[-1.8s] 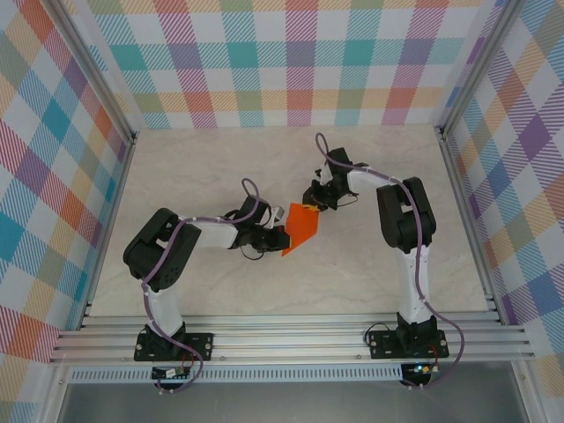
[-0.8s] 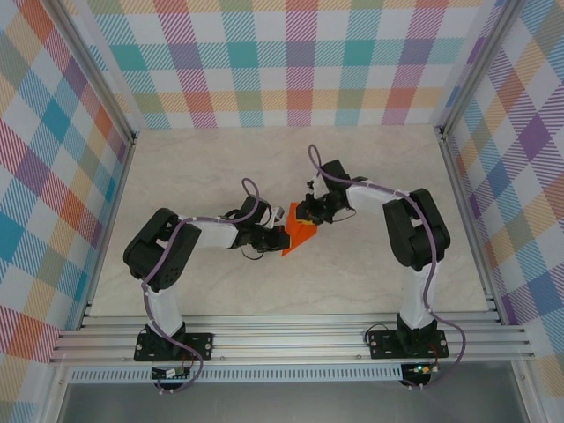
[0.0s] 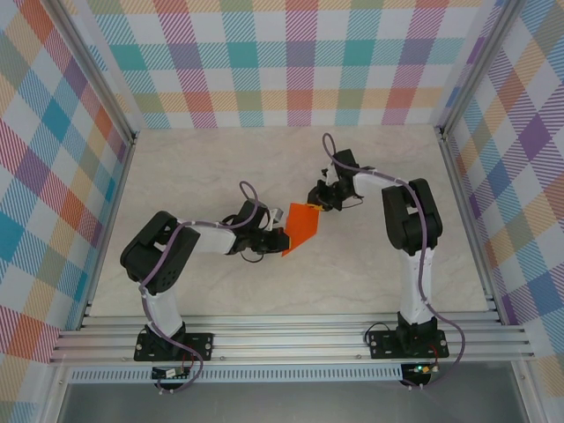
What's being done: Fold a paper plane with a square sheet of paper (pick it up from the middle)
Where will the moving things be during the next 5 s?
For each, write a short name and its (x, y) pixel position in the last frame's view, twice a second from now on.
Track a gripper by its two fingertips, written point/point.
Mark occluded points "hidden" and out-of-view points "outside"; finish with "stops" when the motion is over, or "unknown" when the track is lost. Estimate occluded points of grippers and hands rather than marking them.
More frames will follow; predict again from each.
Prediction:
orange folded paper: (301, 226) (298, 234) (295, 237) (295, 238) (295, 238) (295, 238) (295, 238) (295, 238) (294, 238) (308, 228) (322, 218)
robot's left gripper: (290, 248)/(290, 248) (286, 263)/(288, 263) (289, 240)/(291, 240) (286, 247)/(287, 247) (286, 249)/(286, 249) (287, 249)/(287, 249) (286, 249)/(287, 249) (286, 249)/(287, 249) (285, 249)/(286, 249) (285, 249)/(286, 248) (274, 234)/(279, 232)
robot's right gripper: (308, 204)/(311, 206) (315, 209)/(323, 213) (311, 237)/(321, 243) (304, 238)/(315, 245) (304, 238)/(314, 245) (304, 238)/(314, 245) (298, 238)/(308, 244) (293, 238)/(301, 243) (292, 239)/(297, 242) (292, 237)/(293, 237) (312, 223)/(312, 223)

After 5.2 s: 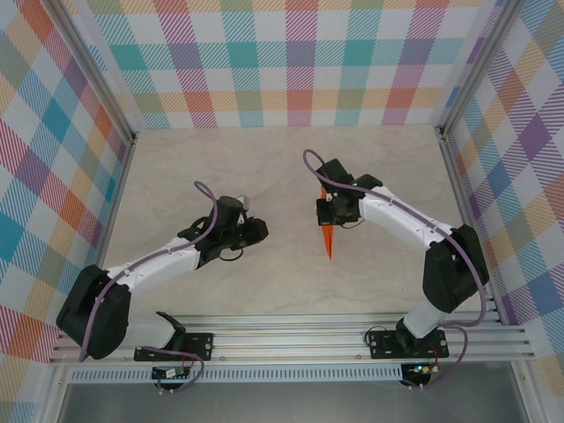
orange folded paper: (327, 214) (314, 228) (301, 242) (288, 256) (289, 255) (290, 254) (293, 254) (293, 253) stops
robot's left gripper: (261, 231)/(266, 229) (235, 232)/(241, 230) (225, 238)/(233, 234) (241, 250)/(251, 245) (254, 265)/(265, 261) (259, 267)/(271, 264) (265, 265)/(278, 261) (270, 266)/(283, 260) (271, 265)/(282, 260) (276, 260)/(287, 254) (278, 260)/(289, 255)
robot's right gripper: (327, 218)/(327, 218) (311, 242)/(314, 241) (271, 258)/(294, 248) (300, 256)/(305, 256) (298, 262)/(300, 262) (300, 259)/(302, 260) (305, 262)/(307, 262) stops

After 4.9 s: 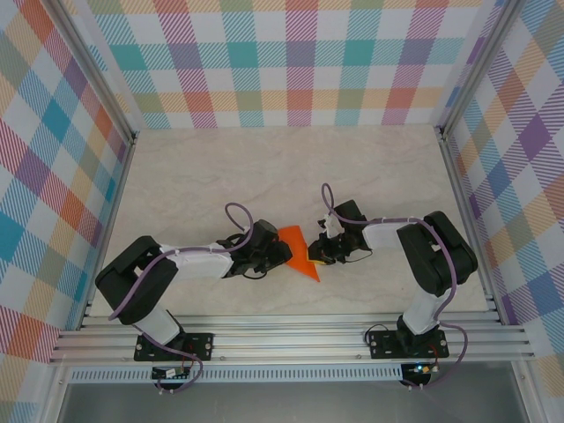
robot's left gripper: (277, 260)/(288, 255) (283, 255)/(292, 251) (289, 253)/(289, 253) (287, 253)/(287, 253) (287, 253)/(287, 253) (293, 251)/(293, 251) (294, 251)/(294, 251) (293, 253)/(293, 253) (292, 253)/(292, 253) (292, 253)/(292, 253) (280, 249)/(293, 241)
robot's right gripper: (307, 259)/(309, 259) (307, 259)/(308, 260) (306, 258)/(309, 259) (307, 253)/(316, 256) (314, 241)/(338, 245) (317, 256)/(333, 256) (306, 269)/(315, 260) (298, 272)/(306, 261) (297, 268)/(303, 260) (300, 265)/(303, 261) (301, 263)/(302, 262)

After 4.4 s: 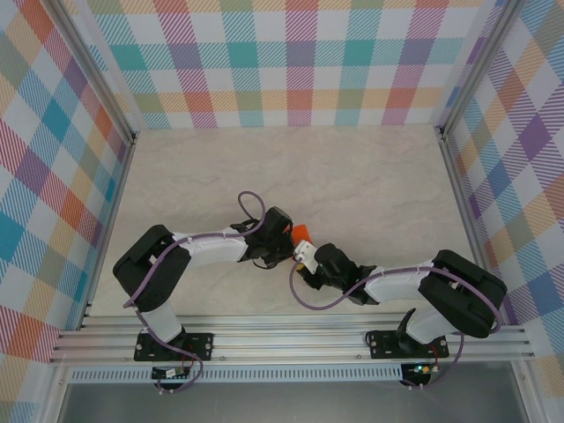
robot's left gripper: (292, 253)/(292, 253) (285, 253)/(294, 248) (273, 242)/(288, 234) (279, 246)/(291, 239) (293, 244)/(302, 240) (302, 244)/(310, 239) (304, 242)/(313, 237) stops
robot's right gripper: (299, 266)/(303, 261) (300, 263)/(302, 262) (300, 259)/(301, 259) (308, 252)/(308, 252) (312, 253)/(313, 253) (314, 253)/(315, 253) (313, 250)/(322, 252) (317, 252)/(326, 252) (317, 254)/(327, 254) (319, 256)/(323, 256) (318, 256)/(318, 256)

